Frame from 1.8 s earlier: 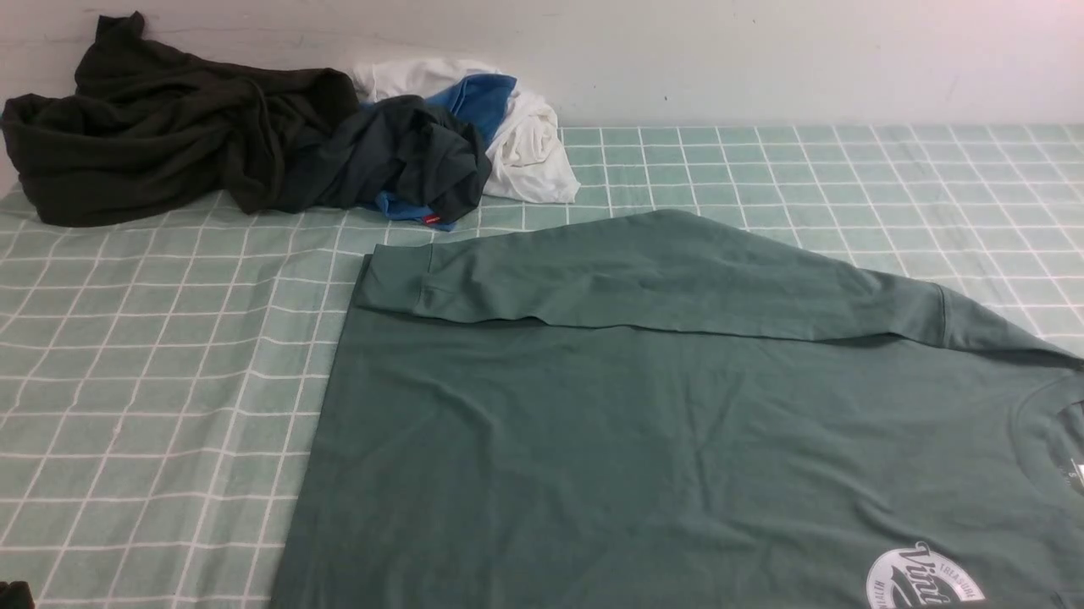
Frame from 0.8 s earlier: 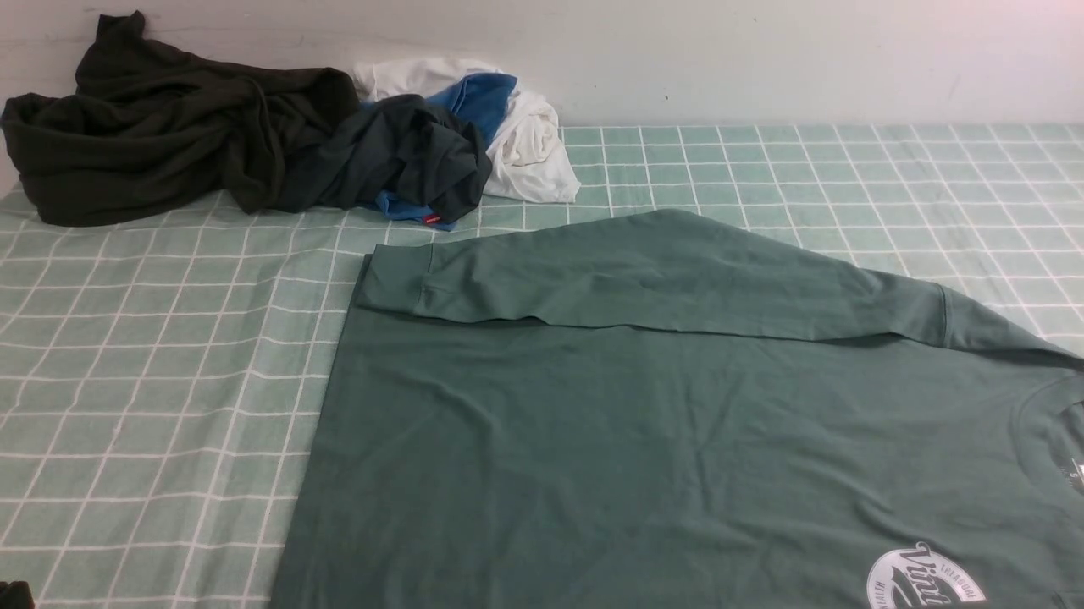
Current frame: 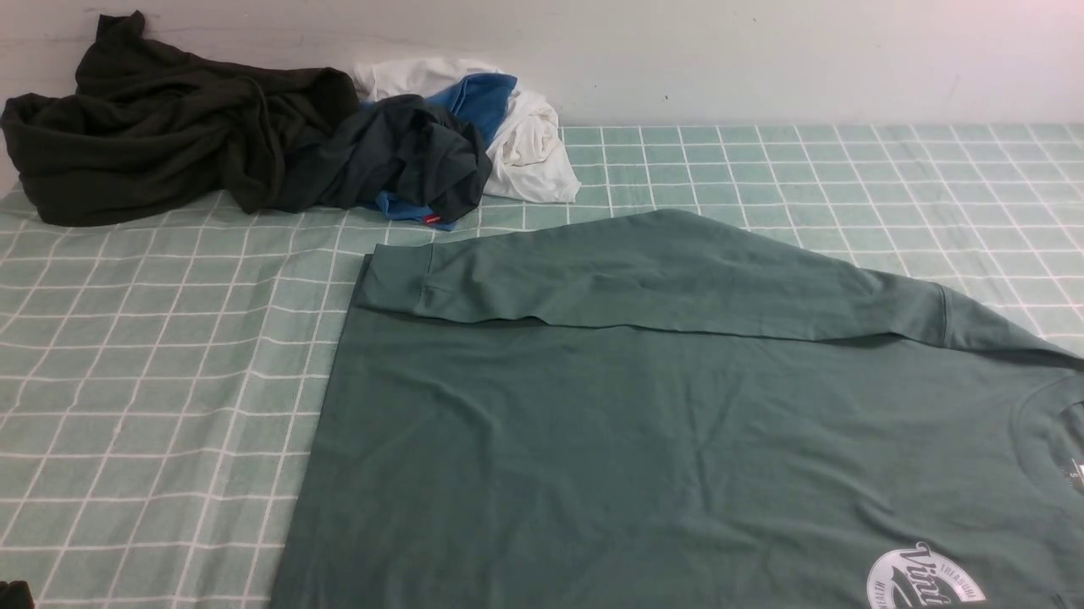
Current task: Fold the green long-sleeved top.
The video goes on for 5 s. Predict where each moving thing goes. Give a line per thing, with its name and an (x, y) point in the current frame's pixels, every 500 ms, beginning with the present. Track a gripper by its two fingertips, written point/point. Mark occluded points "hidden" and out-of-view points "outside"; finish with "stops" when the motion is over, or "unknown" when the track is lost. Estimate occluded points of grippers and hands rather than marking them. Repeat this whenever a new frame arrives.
robot's left gripper: (22, 601)/(22, 601) (60, 569)/(60, 569) (63, 556)/(63, 556) (99, 517)/(99, 517) outside outside outside (424, 363)/(427, 366) (426, 349)/(429, 351) (411, 322)/(432, 341) (361, 263)/(409, 281)
robot's right gripper: outside outside outside outside (941, 607)/(941, 607) outside (934, 595)/(934, 595) (967, 531)/(967, 531) (1028, 499)/(1028, 499) (1006, 501)/(1006, 501) (988, 482)/(988, 482)

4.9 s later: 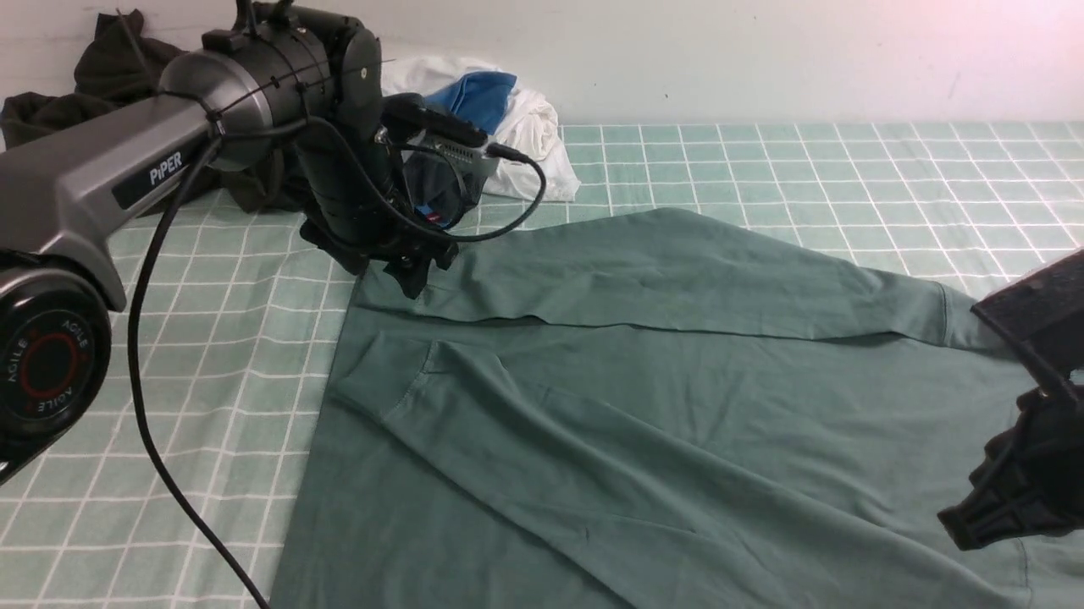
robot's left gripper: (366, 267)/(414, 288) (374, 266)/(420, 280) (395, 270)/(398, 271) (476, 184)/(478, 185) (385, 296)/(387, 297) (310, 557)/(350, 573) outside outside outside outside outside
robot's right gripper: (992, 489)/(992, 489) (984, 477)/(984, 477) (979, 470)/(979, 470) (979, 466)/(979, 466) (1032, 436)/(1032, 436) (1036, 471)/(1036, 471) (965, 607)/(965, 607) (956, 589)/(956, 589) (956, 588)/(956, 588) (955, 579)/(955, 579) (956, 582)/(958, 579)

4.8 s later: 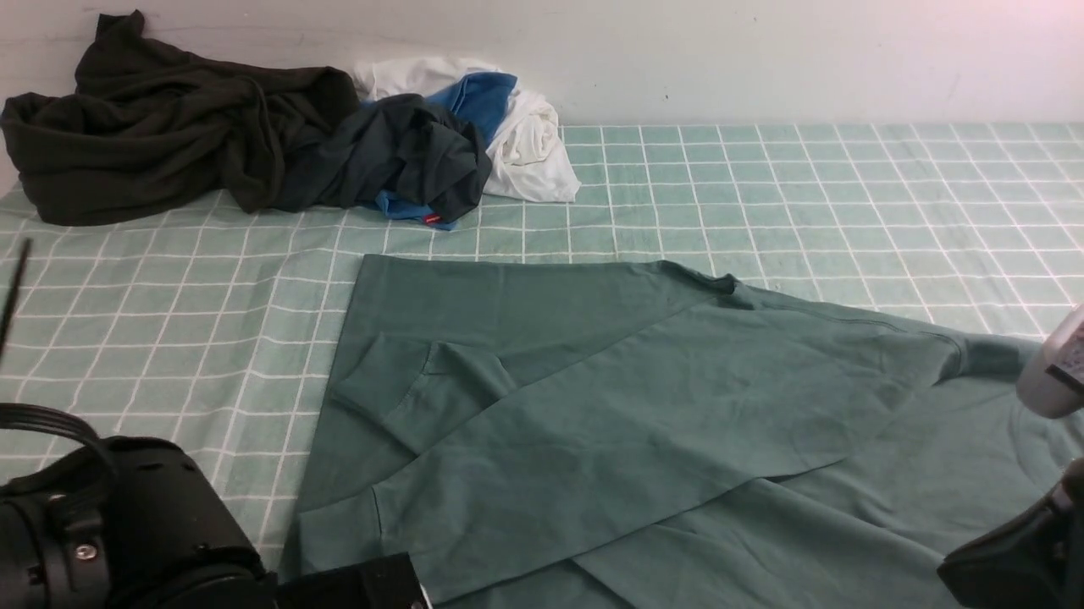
green long-sleeved top: (679, 453) (679, 453) (668, 458) (657, 463) (647, 442) (637, 404) (631, 374) (638, 374) stops
robot's left gripper: outside outside outside outside outside (221, 465)/(223, 468) (295, 245)/(297, 246) (317, 226)/(341, 244) (335, 245)/(360, 258) (314, 460)/(314, 460) (314, 461)/(314, 461)
robot's right gripper: (957, 580)/(957, 580) (958, 587)/(962, 580) outside outside outside (912, 414)/(912, 411) (839, 276)/(840, 273) (843, 244)/(874, 220) (963, 267)/(1022, 249) (1082, 385)/outside (1052, 429)/outside

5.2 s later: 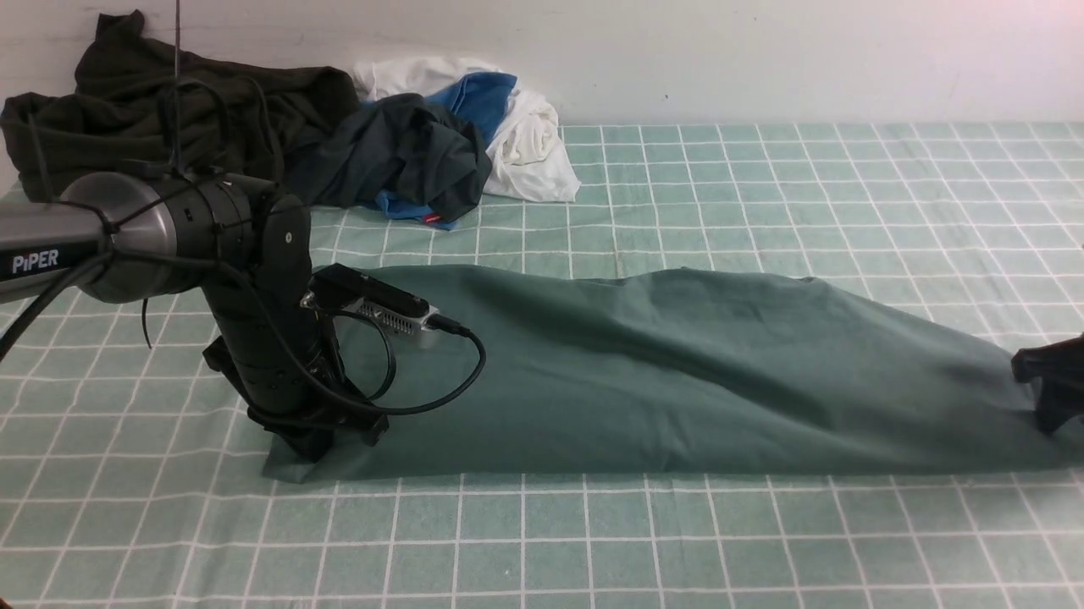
green long-sleeved top: (644, 376) (629, 366) (600, 347) (562, 361) (549, 374) stops
robot's left gripper: (314, 460)/(314, 460) (284, 401)/(284, 401) (91, 287)/(91, 287) outside outside outside outside stops
robot's right gripper: (1054, 428)/outside outside (789, 87)/(794, 84) (399, 306)/(403, 302) (389, 268)/(438, 228) (567, 211)/(580, 200) (904, 169)/(905, 168) outside outside outside outside

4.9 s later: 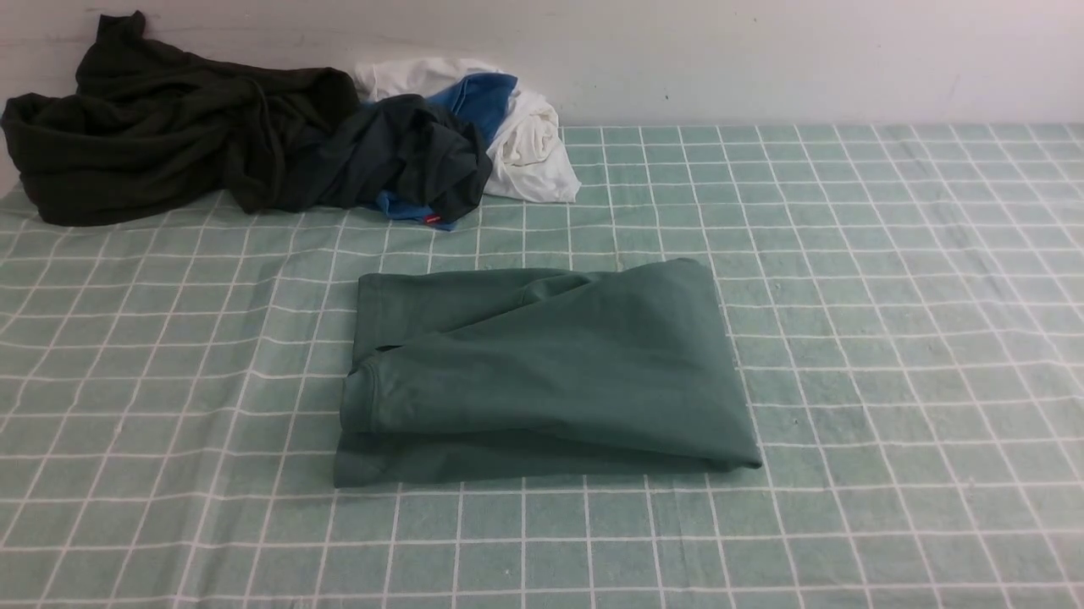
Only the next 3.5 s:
robot's left gripper: outside outside outside (37, 568)/(37, 568) (48, 601)/(48, 601) stops

